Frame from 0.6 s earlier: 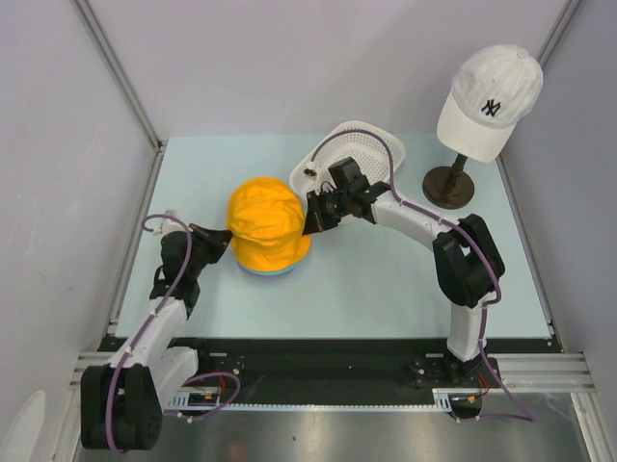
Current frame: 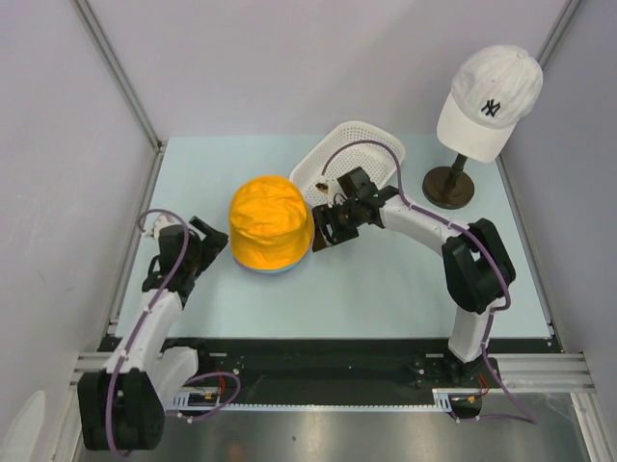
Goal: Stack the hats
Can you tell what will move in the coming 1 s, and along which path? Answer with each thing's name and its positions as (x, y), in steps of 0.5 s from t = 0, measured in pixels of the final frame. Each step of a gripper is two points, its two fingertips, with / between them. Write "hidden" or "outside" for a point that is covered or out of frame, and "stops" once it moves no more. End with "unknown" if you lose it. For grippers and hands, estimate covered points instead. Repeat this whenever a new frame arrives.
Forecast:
robot's left gripper: (205, 258)/(224, 235) (159, 252)/(183, 228) (163, 255)/(190, 235)
robot's right gripper: (314, 249)/(330, 244) (372, 238)/(399, 232) (406, 236)/(437, 239)

